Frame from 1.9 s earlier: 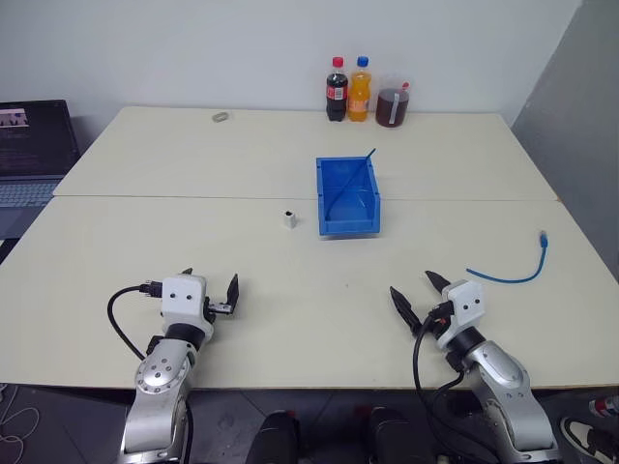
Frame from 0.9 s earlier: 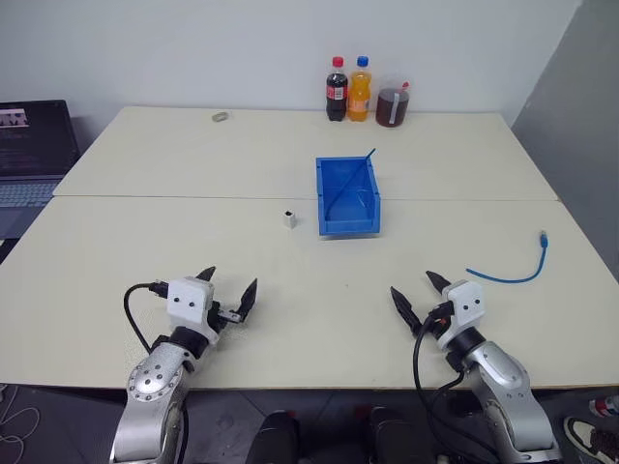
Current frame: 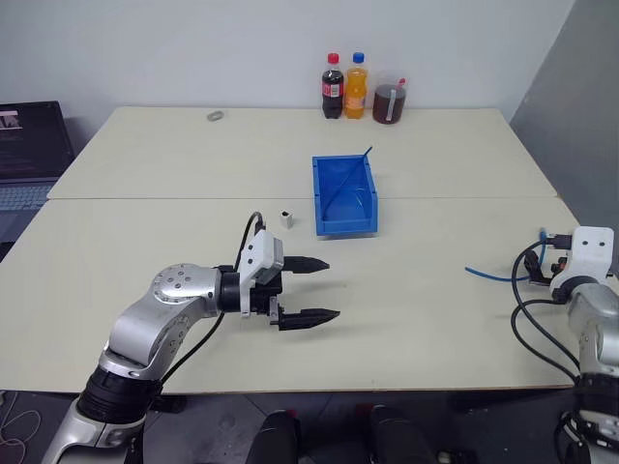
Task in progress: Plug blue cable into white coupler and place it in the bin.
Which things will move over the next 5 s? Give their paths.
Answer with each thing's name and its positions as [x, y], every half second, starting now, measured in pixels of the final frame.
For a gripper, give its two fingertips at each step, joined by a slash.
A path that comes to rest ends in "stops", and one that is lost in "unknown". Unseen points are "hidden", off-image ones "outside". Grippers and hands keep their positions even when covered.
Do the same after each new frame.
blue ethernet cable: [522, 276] [522, 276] [529, 283] [452, 298] [381, 303] [354, 303] [353, 303] [355, 300] [366, 282] [384, 250] [403, 216]
left gripper: [330, 267]/[340, 312] [334, 265]/[344, 311] [332, 263]/[343, 309] [280, 285]/[295, 323] [247, 295]/[265, 329] [254, 287]/[273, 320] [276, 280]/[288, 308] [287, 295]/[292, 306] [303, 290]/[305, 297] [315, 268]/[317, 275] [326, 243]/[328, 249]
right gripper: [526, 249]/[565, 248] [529, 250]/[550, 247] [524, 255]/[533, 249] [412, 273]/[413, 268] [332, 298]/[330, 285] [321, 311]/[320, 283] [334, 312]/[337, 277] [338, 297]/[344, 262] [339, 298]/[350, 267] [335, 276]/[348, 255] [330, 246]/[343, 239]

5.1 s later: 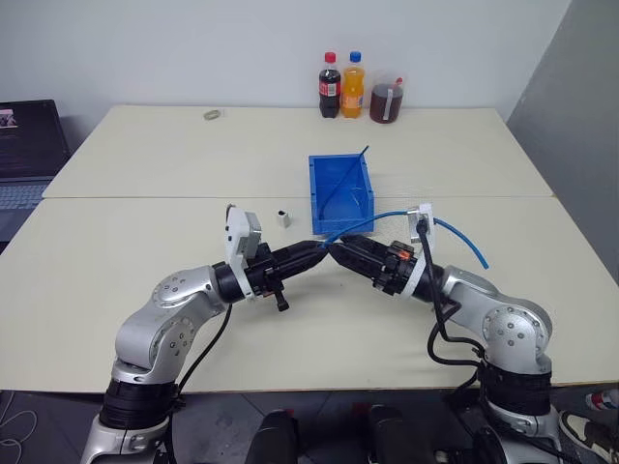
blue ethernet cable: [404, 216] [405, 217] [404, 218] [402, 219] [402, 219] [403, 220] [406, 220] [409, 220] [417, 220] [406, 234] [370, 240]
white coupler: [282, 218] [282, 218] [282, 218] [282, 218] [282, 218] [282, 218] [282, 218] [282, 218] [272, 231] [266, 284] [273, 302]
left gripper: [326, 243]/[328, 249] [328, 245]/[329, 252] [327, 249]/[329, 256] [305, 257]/[314, 270] [251, 271]/[279, 295] [250, 229]/[280, 247] [270, 214]/[296, 231] [287, 215]/[301, 222] [281, 227]/[288, 234] [284, 280]/[288, 292] [291, 300]/[293, 313]
right gripper: [327, 246]/[339, 238] [322, 247]/[328, 240] [320, 249]/[325, 243] [318, 253]/[322, 248] [317, 255]/[321, 249] [320, 254]/[323, 249] [322, 252]/[326, 246] [323, 251]/[327, 246] [330, 249]/[333, 244] [328, 277]/[331, 269] [302, 290]/[304, 281]

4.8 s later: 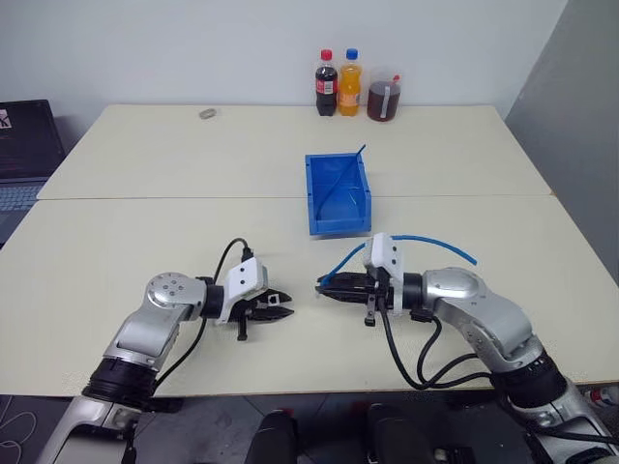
blue ethernet cable: [388, 240] [344, 240] [325, 244] [322, 245] [318, 244] [313, 246] [309, 247] [301, 247] [299, 250] [324, 229] [374, 170]
white coupler: [274, 302] [273, 303] [270, 304] [270, 304] [269, 304] [267, 306] [266, 308] [263, 310] [263, 313] [273, 291] [296, 232]
left gripper: [292, 299]/[294, 311] [291, 301]/[292, 314] [288, 303]/[291, 317] [287, 304]/[289, 317] [286, 304]/[288, 318] [285, 304]/[287, 319] [285, 304]/[287, 319] [283, 306]/[286, 320] [282, 308]/[285, 323] [277, 296]/[282, 316] [264, 266]/[275, 297]
right gripper: [315, 289]/[317, 280] [283, 291]/[283, 283] [268, 297]/[269, 288] [265, 298]/[266, 289] [262, 295]/[263, 287] [260, 298]/[261, 289] [259, 301]/[260, 293] [256, 304]/[257, 296] [256, 307]/[256, 299] [268, 284]/[270, 276] [296, 221]/[299, 214]

